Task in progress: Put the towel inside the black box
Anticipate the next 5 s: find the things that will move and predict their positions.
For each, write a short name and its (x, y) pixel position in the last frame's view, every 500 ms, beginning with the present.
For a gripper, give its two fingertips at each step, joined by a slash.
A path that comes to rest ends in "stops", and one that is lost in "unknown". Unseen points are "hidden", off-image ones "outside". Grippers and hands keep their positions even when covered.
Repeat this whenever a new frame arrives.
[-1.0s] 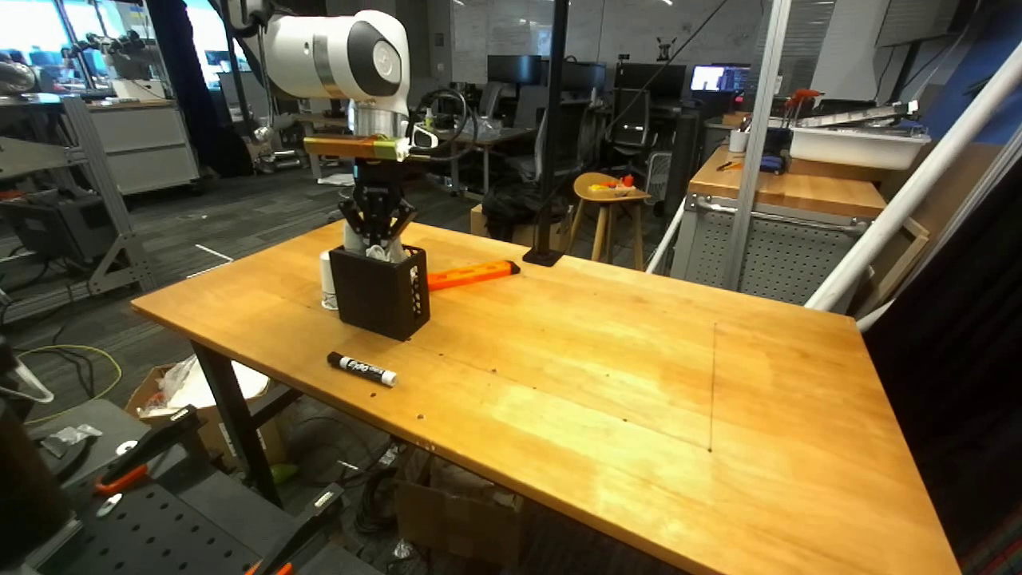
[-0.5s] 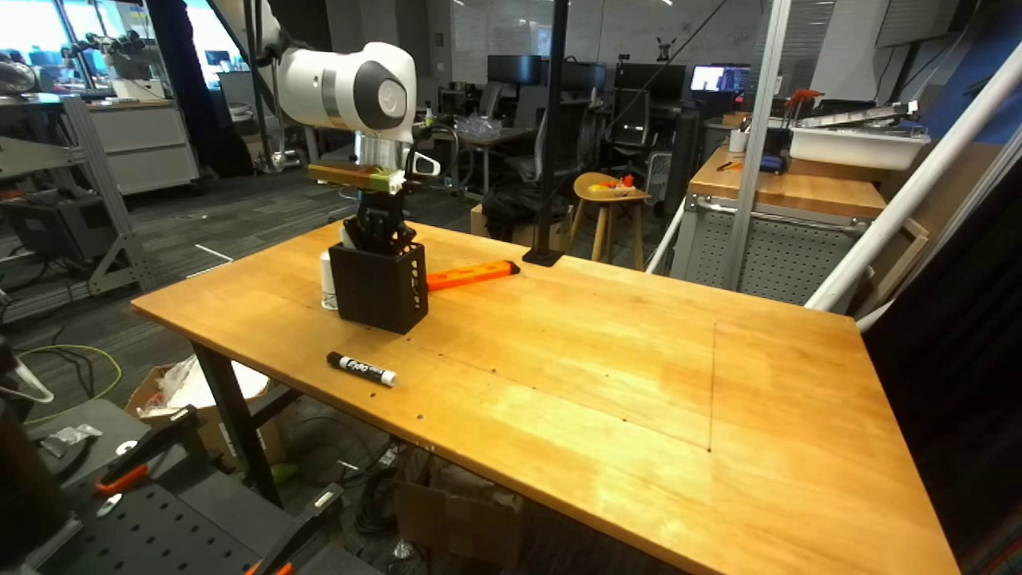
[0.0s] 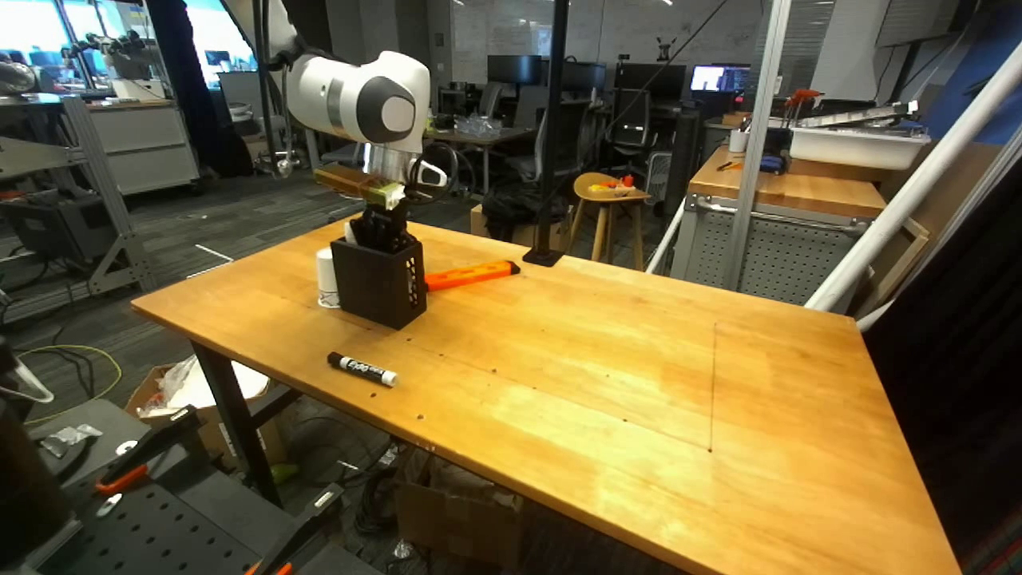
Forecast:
gripper: (380, 280)/(377, 279) (392, 257)/(369, 249) (386, 205)/(345, 199) (345, 194)/(330, 192) (354, 211)/(334, 209) (366, 223)/(335, 220) (359, 229)/(348, 228) (358, 229)/(356, 229) (369, 232)/(367, 232) (377, 246)/(375, 246) (374, 278)/(371, 278)

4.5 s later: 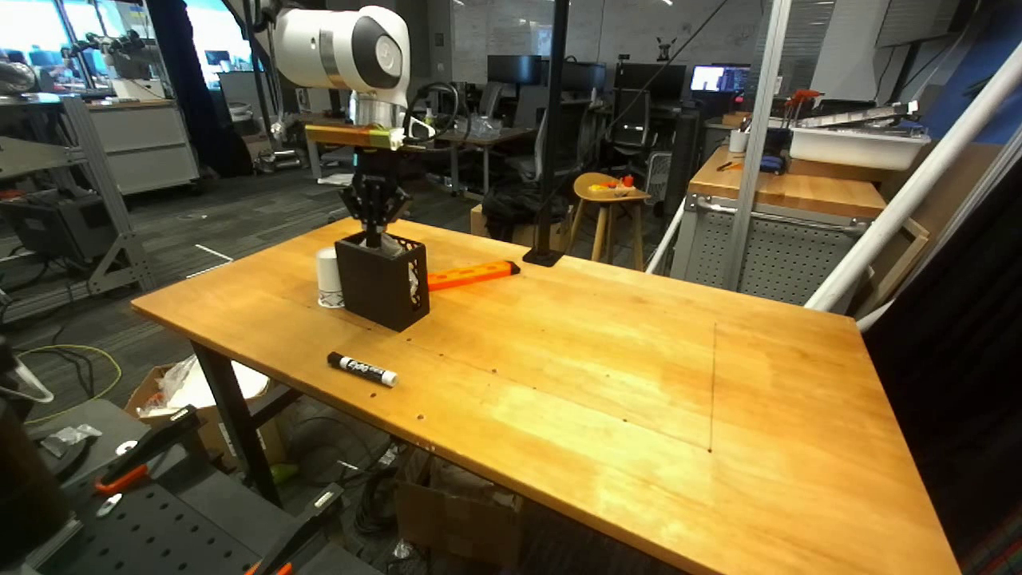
grey towel: (383, 267) (382, 268) (381, 270) (380, 271) (380, 271) (380, 270) (380, 270) (380, 271) (383, 274) (391, 281) (400, 288)
gripper: (377, 248)/(375, 248) (373, 279)/(371, 279) (376, 286)/(368, 284) (396, 258)/(363, 253) (394, 229)/(376, 227) (381, 230)/(380, 230) (379, 234)/(378, 234) (379, 241)/(377, 240) (380, 253)/(379, 252) (392, 274)/(391, 273) (392, 292)/(391, 291)

